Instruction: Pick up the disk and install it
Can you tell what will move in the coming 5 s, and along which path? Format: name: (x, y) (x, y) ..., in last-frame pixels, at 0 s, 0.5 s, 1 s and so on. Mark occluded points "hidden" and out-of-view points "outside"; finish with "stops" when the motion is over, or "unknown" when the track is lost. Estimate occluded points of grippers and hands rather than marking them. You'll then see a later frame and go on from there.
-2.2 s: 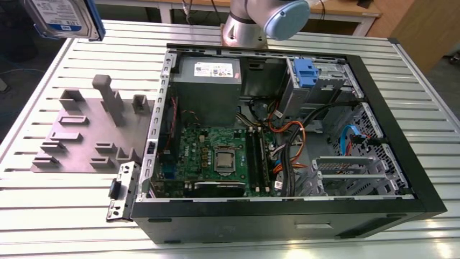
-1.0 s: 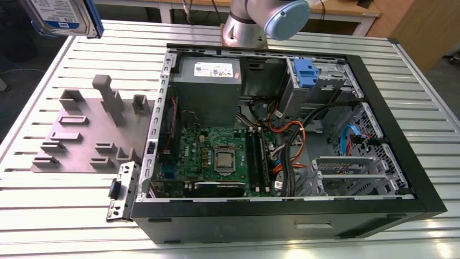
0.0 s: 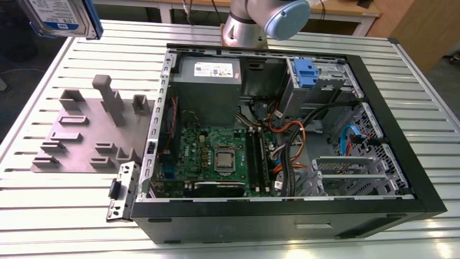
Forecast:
hard disk in blue caddy: (61, 17) (65, 17) (68, 17) (70, 17) (73, 17) (75, 17) (81, 17) (89, 18) (98, 18) (107, 18) (116, 19)

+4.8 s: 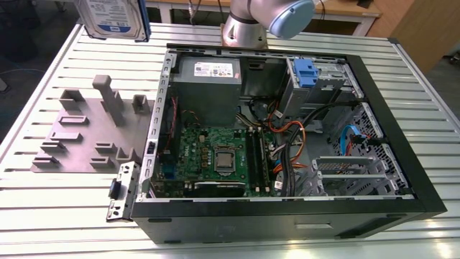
hard disk in blue caddy: (113, 19) (121, 19) (128, 19) (133, 20) (132, 20) (131, 21) (130, 22) (128, 23) stops

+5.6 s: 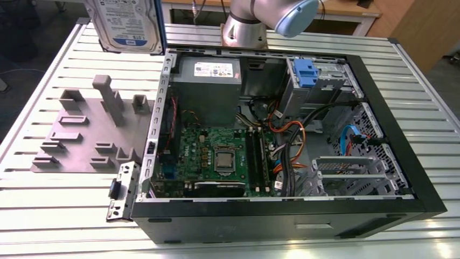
hard disk in blue caddy: (126, 25) (129, 25) (133, 25) (136, 25) (139, 25) (142, 25) (145, 25) (148, 25) stops

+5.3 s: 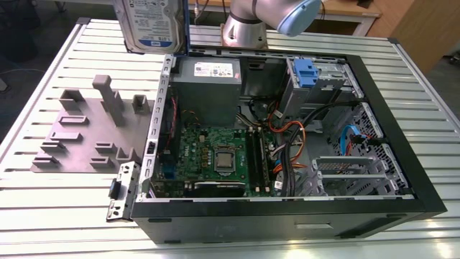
hard disk in blue caddy: (152, 25) (153, 25) (154, 25) (155, 25) (156, 25) (157, 25) (157, 25) (159, 25) (162, 26) (166, 26) (168, 26)

